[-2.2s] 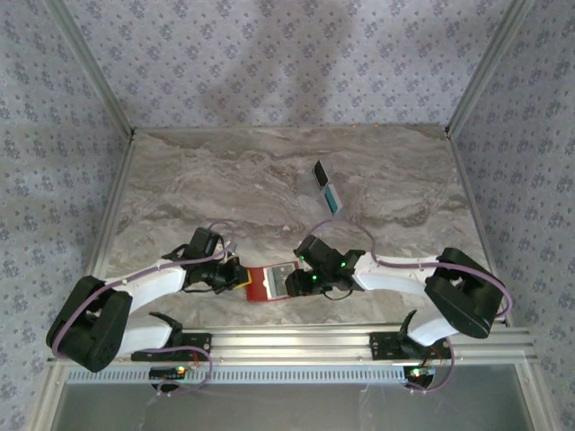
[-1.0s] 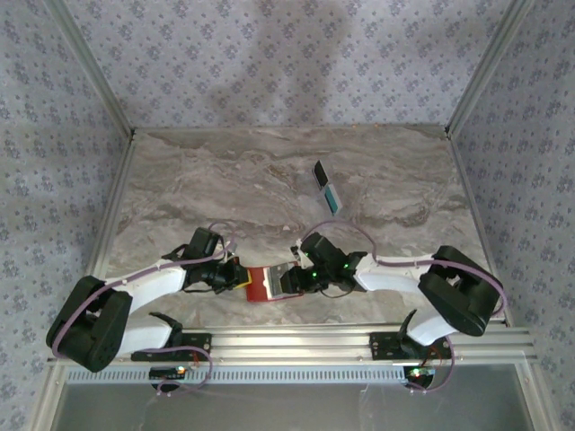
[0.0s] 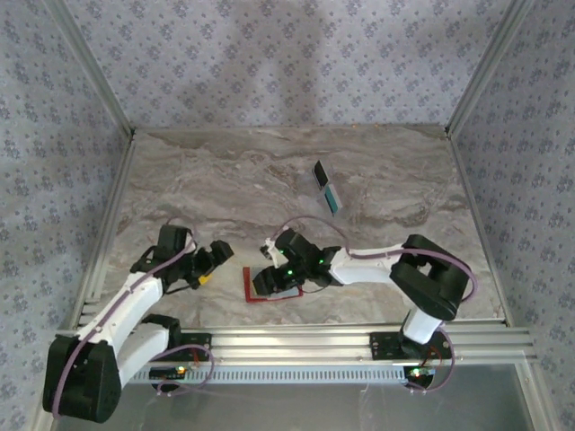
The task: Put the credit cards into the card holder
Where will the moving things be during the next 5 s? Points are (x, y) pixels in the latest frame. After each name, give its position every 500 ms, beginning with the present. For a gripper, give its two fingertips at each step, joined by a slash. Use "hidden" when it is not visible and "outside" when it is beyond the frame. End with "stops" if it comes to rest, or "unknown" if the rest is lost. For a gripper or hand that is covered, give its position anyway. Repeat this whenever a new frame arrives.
teal credit card: (331, 200) hidden (331, 200) (331, 200) (331, 200) hidden hidden hidden hidden hidden (314, 207)
robot's left gripper: (213, 273)/(232, 255) (199, 256)/(220, 238) (179, 248)/(206, 234) (188, 237)/(216, 228) (191, 238)/(218, 231) (199, 242)/(226, 235) (200, 240)/(226, 234) (196, 237)/(222, 231) stops
robot's right gripper: (254, 289)/(262, 287) (260, 252)/(278, 242) (319, 191)/(350, 181) (329, 202)/(358, 194) (334, 203)/(361, 189) (339, 202)/(363, 187) (344, 201)/(360, 189) (348, 200)/(355, 194) (347, 201)/(347, 201) (339, 201)/(339, 201) (322, 213)/(322, 213)

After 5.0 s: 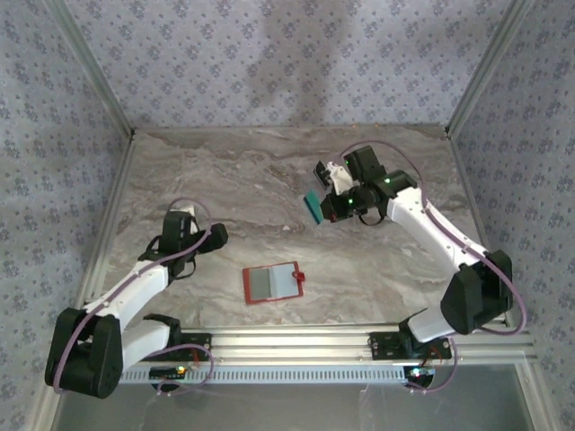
teal credit card: (314, 207) (286, 270) (283, 286) (283, 286) (283, 286) (281, 285) (282, 285) (281, 285) (279, 284) stops
robot's left gripper: (196, 239)/(221, 231) (214, 260)/(233, 247) (236, 287)/(249, 279) (239, 291)/(249, 286) (239, 291)/(249, 286) (239, 290)/(250, 286) (239, 290)/(249, 286) (243, 289)/(251, 285) stops
robot's right gripper: (322, 213)/(322, 213) (296, 273)/(296, 273) (292, 287)/(292, 287) (293, 287)/(293, 287) (294, 288)/(294, 288) (292, 288)/(292, 288) (293, 288)/(293, 288) (291, 290)/(291, 290) (287, 284)/(287, 284) stops

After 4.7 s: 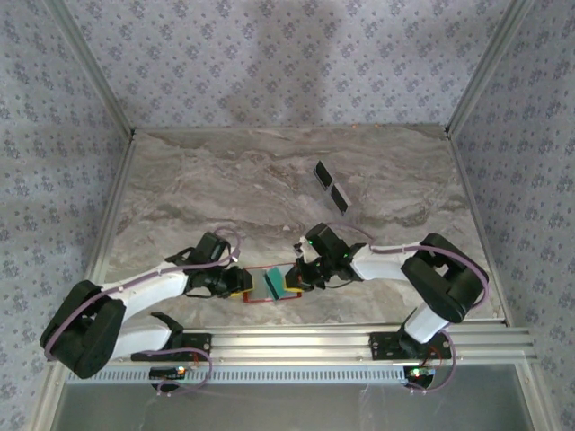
robot's right gripper: (284, 287)/(284, 287) (283, 290)/(283, 290) (277, 284)/(277, 284) (272, 287)/(276, 288) (271, 288)/(277, 289) (264, 295)/(269, 294) (271, 291)/(282, 290) (283, 284)/(291, 283) (290, 281)/(290, 281) (286, 282)/(286, 282) (282, 284)/(282, 284)

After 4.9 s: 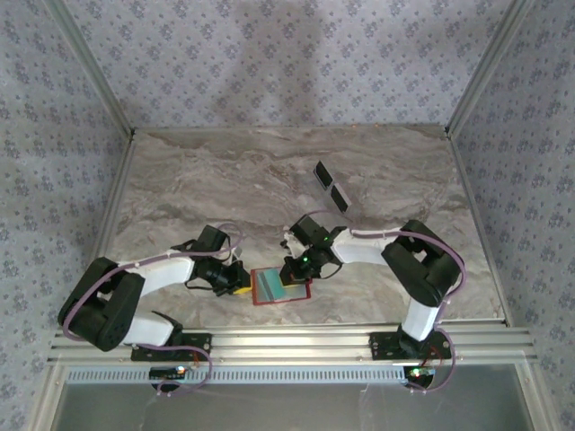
black credit card: (323, 174) (323, 174) (323, 174) (323, 174) (323, 174) (323, 174) (323, 174) (323, 174) (323, 174) (323, 174) (311, 178)
clear card stand: (330, 189) (330, 189) (330, 189) (330, 189) (330, 189) (330, 189) (330, 189) (330, 189) (330, 189) (330, 189) (316, 195)
robot's left gripper: (251, 288)/(252, 287) (251, 287)/(251, 287) (251, 287)/(252, 287) (252, 287)/(252, 287) (253, 287)/(253, 287) (249, 286)/(252, 285) (243, 260)/(251, 256) (245, 250)/(255, 246) (248, 230)/(270, 225) (254, 226)/(280, 223) (257, 225)/(282, 221)
robot's right gripper: (282, 285)/(282, 285) (287, 284)/(287, 284) (290, 282)/(290, 282) (283, 284)/(284, 284) (277, 286)/(277, 286) (278, 287)/(283, 288) (293, 275)/(303, 275) (303, 262)/(313, 261) (329, 191)/(353, 193) (345, 182)/(361, 187) (330, 191)/(337, 195)

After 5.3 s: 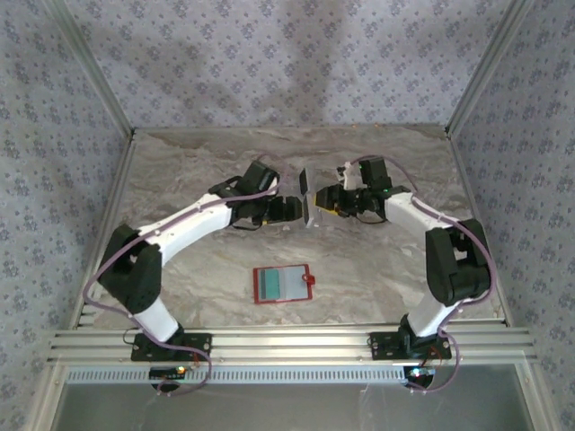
robot's left gripper: (274, 217)/(298, 213) (297, 208)/(320, 203) (308, 213)/(328, 208) (313, 213)/(326, 210) (316, 211)/(319, 211) (286, 207)/(298, 205) (258, 220)/(275, 216) (253, 220)/(270, 215) (251, 220)/(268, 215) (253, 220)/(265, 217) (252, 224)/(264, 221)
robot's right gripper: (313, 202)/(321, 206) (342, 200)/(352, 206) (344, 203)/(354, 210) (338, 208)/(347, 214) (333, 215)/(343, 220) (312, 210)/(338, 209) (312, 214)/(340, 200) (317, 211)/(341, 192) (320, 208)/(335, 195) (324, 206)/(328, 202) (319, 208)/(319, 208)

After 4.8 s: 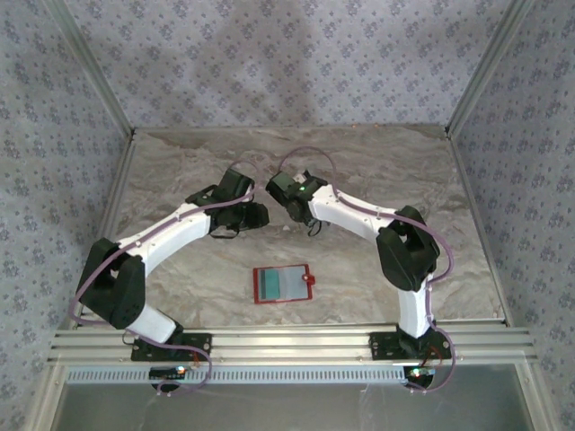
black credit card: hidden hidden (312, 191) (303, 193) (295, 186) (291, 188) (279, 229) (269, 271) (274, 277) stops
robot's left gripper: (253, 222)/(265, 219) (252, 224)/(264, 222) (253, 220)/(268, 216) (277, 202)/(285, 200) (283, 197)/(288, 195) (287, 191)/(287, 191) (278, 227)/(278, 227) (266, 271)/(266, 271) (272, 278)/(272, 278) stops
robot's right gripper: (322, 205)/(324, 204) (316, 208)/(316, 208) (317, 193)/(317, 193) (313, 192)/(313, 192) (305, 185)/(305, 185) (301, 189)/(301, 189) (296, 218)/(317, 218) (307, 272)/(331, 267) (297, 282)/(319, 276) (307, 276)/(314, 274) (307, 276)/(314, 274)

